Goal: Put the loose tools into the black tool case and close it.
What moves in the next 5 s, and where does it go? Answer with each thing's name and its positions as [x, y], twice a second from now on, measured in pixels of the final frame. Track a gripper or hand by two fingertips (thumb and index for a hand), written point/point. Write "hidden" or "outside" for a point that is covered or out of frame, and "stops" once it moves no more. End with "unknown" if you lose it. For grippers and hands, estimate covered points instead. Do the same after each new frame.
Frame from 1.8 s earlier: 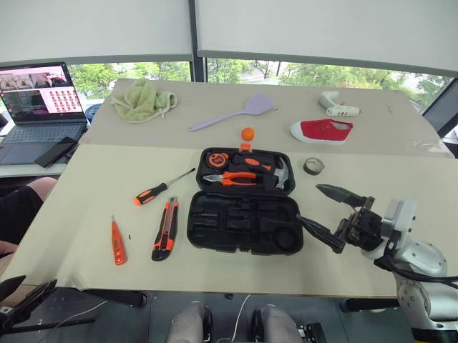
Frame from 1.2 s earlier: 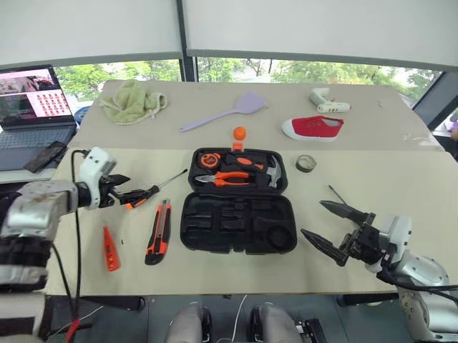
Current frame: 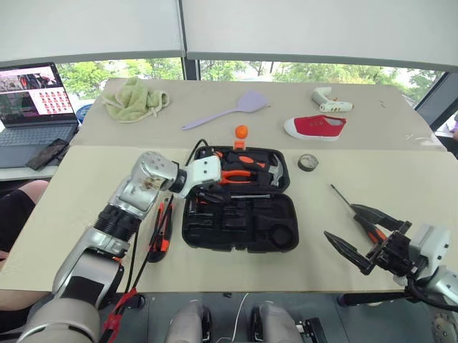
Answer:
orange and black flathead screwdriver: [229, 197] [232, 200] [237, 200] [239, 202] [235, 203] [235, 203] [236, 203] [237, 203] [235, 203] [233, 202] [231, 203]
orange and black Phillips screwdriver: [362, 220] [363, 220] [366, 221] [367, 223] [363, 221] [364, 220] [366, 219] [371, 216] [312, 211] [253, 206] [251, 211]
left gripper: [229, 194]/[230, 200] [238, 193]/[236, 200] [237, 193]/[235, 199] [240, 199]/[239, 203] [204, 183]/[210, 195] [190, 191]/[198, 213] [184, 207]/[193, 237] [179, 214]/[190, 252] [166, 216]/[180, 250] [153, 217]/[169, 249] [163, 211]/[178, 244]
right gripper: [349, 204]/[323, 232] [350, 205]/[324, 232] [345, 203]/[319, 230] [345, 209]/[319, 234] [395, 238]/[363, 255] [400, 238]/[373, 251] [392, 231]/[373, 240] [388, 224]/[377, 231] [321, 214]/[315, 220] [254, 203]/[253, 209] [248, 208]/[248, 214]
human hand: [6, 259]/[9, 254] [6, 258]/[10, 253] [9, 253]/[14, 250] [13, 253]/[19, 249] [10, 258]/[15, 254] [9, 259]/[15, 254] [10, 258]/[16, 253] [11, 257]/[17, 252] outside outside outside

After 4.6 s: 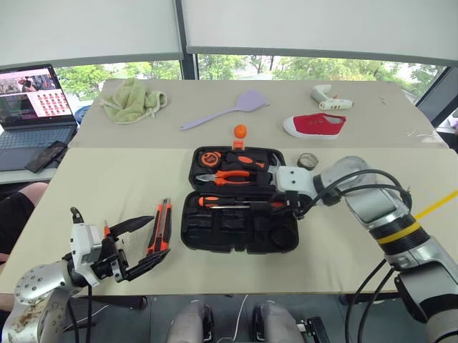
orange and black Phillips screwdriver: [253, 207] [251, 212] [247, 213] [243, 213] [250, 214] stops
orange voltage tester pen: [110, 247] hidden [110, 249] hidden [110, 249] [112, 246] [113, 242] [118, 232] [123, 221] [117, 230] [107, 232]
left gripper: [155, 217]/[170, 249] [165, 209]/[180, 243] [162, 207]/[178, 238] [155, 213]/[173, 242] [72, 242]/[101, 252] [47, 275]/[80, 272] [90, 245]/[117, 240] [104, 233]/[122, 231] [119, 221]/[128, 223] [115, 230]/[123, 231] [95, 235]/[118, 233]
right gripper: [252, 203]/[250, 209] [248, 209]/[248, 216] [245, 203]/[244, 208] [240, 206]/[239, 211] [272, 191]/[272, 209] [305, 205]/[301, 239] [295, 199]/[292, 237] [301, 200]/[296, 238] [307, 202]/[300, 240] [309, 202]/[302, 241] [310, 202]/[304, 242]

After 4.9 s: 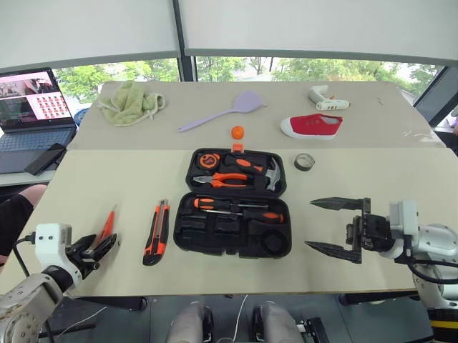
orange voltage tester pen: [106, 232] [111, 230] [111, 229] [105, 229] [201, 214] [210, 215] [211, 216] [212, 217] [211, 217] [211, 218] [216, 217]
left gripper: [97, 234]/[117, 234] [90, 237]/[121, 232] [99, 235]/[127, 229] [105, 234]/[112, 234] [195, 209]/[196, 222] [203, 210]/[204, 220] [205, 209]/[204, 222] [207, 207]/[206, 214] [207, 208]/[205, 213] [149, 208]/[158, 219] [89, 233]/[115, 246]
right gripper: [310, 202]/[304, 242] [309, 202]/[303, 241] [307, 198]/[302, 237] [306, 198]/[301, 237] [328, 199]/[320, 237] [331, 205]/[319, 244] [331, 203]/[318, 241] [324, 202]/[313, 239] [323, 204]/[311, 241] [328, 208]/[316, 243] [323, 208]/[313, 243]

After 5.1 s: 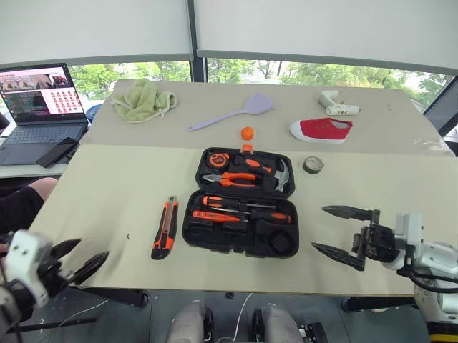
orange and black utility knife: [165, 229] [161, 231] [167, 220] [199, 217] [226, 235] [227, 237] [228, 238] [228, 238] [226, 239] [223, 238] [220, 239]
roll of black tape: [313, 165] [308, 164] [312, 165] [317, 164] [313, 163] [313, 163] [313, 163] [312, 164] [311, 165] [306, 164] [303, 161]
left gripper: [82, 239]/[110, 252] [147, 225]/[174, 234] [160, 221]/[174, 229] [192, 212]/[193, 232] [218, 228]/[216, 244] [225, 226]/[224, 237] [233, 224]/[232, 229] [233, 226]/[231, 231] [225, 223]/[224, 228] [155, 181]/[170, 203] [179, 174]/[194, 198]
right gripper: [321, 208]/[311, 243] [300, 194]/[296, 237] [309, 203]/[305, 245] [325, 206]/[321, 248] [332, 217]/[326, 259] [334, 219]/[326, 258] [335, 221]/[326, 257] [339, 219]/[328, 253] [346, 216]/[330, 246] [404, 235]/[374, 247] [340, 160]/[320, 179]

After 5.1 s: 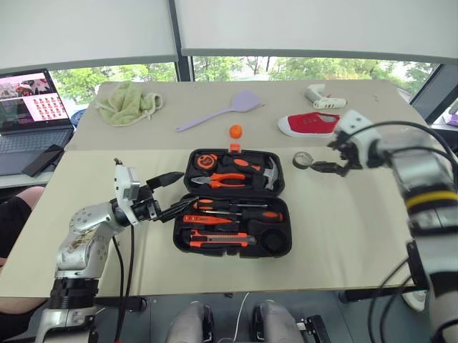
black tool case: [233, 205] [233, 205] [233, 205] [235, 205] [237, 204] [237, 204] [238, 204] [239, 204] [240, 209] [243, 219] [244, 220]
orange and black flathead screwdriver: [227, 205] [227, 205] [227, 205] [229, 205] [230, 204] [231, 204] [231, 204] [232, 204] [233, 210] [235, 219] [236, 220]
orange and black Phillips screwdriver: [247, 215] [247, 215] [247, 215] [248, 215] [249, 214] [250, 214] [251, 214] [252, 214] [254, 220] [256, 229] [257, 230]
orange voltage tester pen: [209, 219] [209, 220] [209, 220] [210, 219] [212, 219] [213, 219] [213, 219] [214, 219] [215, 225] [217, 237] [218, 237]
orange and black utility knife: [219, 239] [219, 240] [219, 240] [220, 239] [222, 239] [223, 239] [224, 238] [225, 238] [227, 245] [229, 258] [230, 259]
roll of black tape: [303, 160] [302, 161] [294, 180] [285, 207] [275, 235] [275, 238] [278, 238] [281, 237] [284, 244] [288, 257] [290, 258]
left gripper: [184, 173]/[199, 197] [183, 176]/[198, 201] [186, 183]/[199, 211] [191, 196]/[201, 228] [197, 210]/[203, 245] [193, 208]/[199, 236] [186, 200]/[191, 217] [180, 193]/[183, 198] [180, 195]/[184, 200] [177, 194]/[184, 202] [182, 181]/[208, 188]
right gripper: [327, 145]/[309, 166] [300, 158]/[297, 179] [289, 181]/[287, 196] [283, 209]/[280, 223] [277, 237]/[273, 250] [278, 232]/[274, 242] [281, 214]/[279, 221] [284, 196]/[283, 201] [297, 196]/[294, 201] [310, 194]/[303, 204] [296, 185]/[288, 192]

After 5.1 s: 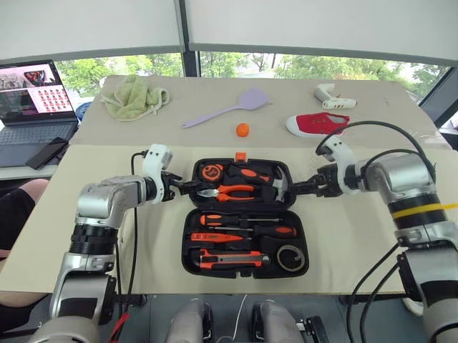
black tool case: [244, 220] [243, 219] [241, 223] [239, 235] [237, 250] [234, 247] [235, 239] [242, 243] [245, 236] [251, 227] [249, 226]
orange and black Phillips screwdriver: [258, 230] [257, 230] [253, 233] [250, 236] hidden hidden hidden hidden hidden hidden hidden
orange voltage tester pen: [218, 237] [217, 236] [214, 239] [210, 242] hidden hidden hidden hidden hidden hidden hidden
orange and black utility knife: [230, 259] [229, 258] [225, 261] [222, 264] hidden hidden hidden hidden hidden hidden hidden
roll of black tape: [291, 258] [289, 257] [285, 261] [282, 265] hidden hidden hidden hidden hidden hidden hidden
left gripper: [183, 179]/[213, 186] [190, 175]/[201, 182] [184, 184]/[186, 189] [164, 203]/[169, 211] [153, 217]/[161, 230] [188, 204]/[190, 207] [189, 210]/[191, 213] [192, 215]/[194, 217] [198, 212]/[200, 215] [219, 207]/[221, 210] [247, 217]/[248, 221]
right gripper: [293, 184]/[285, 190] [292, 181]/[287, 187] [299, 192]/[295, 197] [312, 219]/[309, 231] [319, 258]/[317, 279] [295, 275]/[293, 279] [302, 223]/[300, 227] [308, 235]/[307, 238] [294, 260]/[293, 264] [287, 250]/[286, 254] [292, 263]/[291, 266]

